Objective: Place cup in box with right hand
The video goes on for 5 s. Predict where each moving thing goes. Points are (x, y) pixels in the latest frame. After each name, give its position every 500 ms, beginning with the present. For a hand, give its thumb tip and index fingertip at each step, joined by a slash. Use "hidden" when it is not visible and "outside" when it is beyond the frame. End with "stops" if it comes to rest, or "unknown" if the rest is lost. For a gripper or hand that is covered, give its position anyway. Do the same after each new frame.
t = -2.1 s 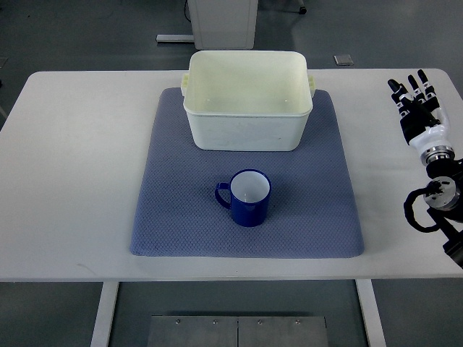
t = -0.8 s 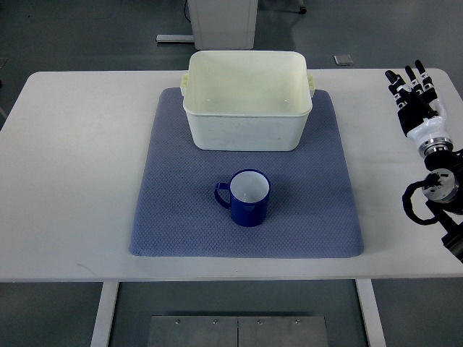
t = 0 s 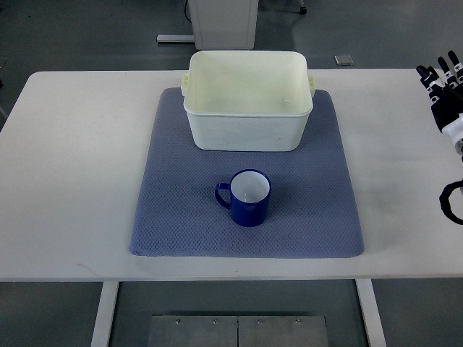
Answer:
right robot hand: (419, 68)/(451, 52) (431, 87)/(459, 55) (417, 178)/(434, 118) (370, 199)/(380, 133) (323, 219)/(326, 148) (299, 221)/(301, 151) (275, 224)/(276, 154) (259, 229)/(259, 161) (247, 224)/(246, 163) (237, 218)/(234, 166) (232, 216)/(228, 169)

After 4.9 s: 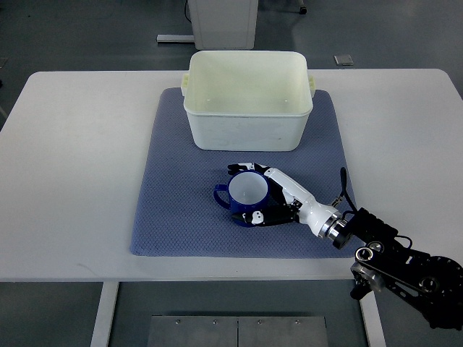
blue mug with white interior: (246, 199) (242, 200) (252, 189) (288, 158) (321, 124) (296, 96) (268, 78) (262, 65) (262, 72) (257, 94) (253, 117)
right robot hand: (233, 216)/(229, 167) (229, 215)/(224, 175) (238, 202)/(233, 161) (273, 171)/(269, 129) (304, 136)/(301, 92) (278, 107)/(276, 64) (250, 85)/(251, 47) (243, 69)/(250, 34) (242, 68)/(255, 33) (238, 75)/(259, 33) (234, 82)/(263, 33)

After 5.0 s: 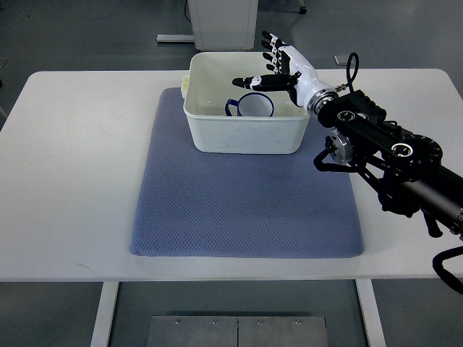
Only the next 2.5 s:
right robot hand: (234, 82)/(263, 33) (248, 62)/(280, 14) (288, 62)/(319, 18) (326, 70)/(354, 39) (364, 78)/(389, 59) (386, 83)/(409, 72)

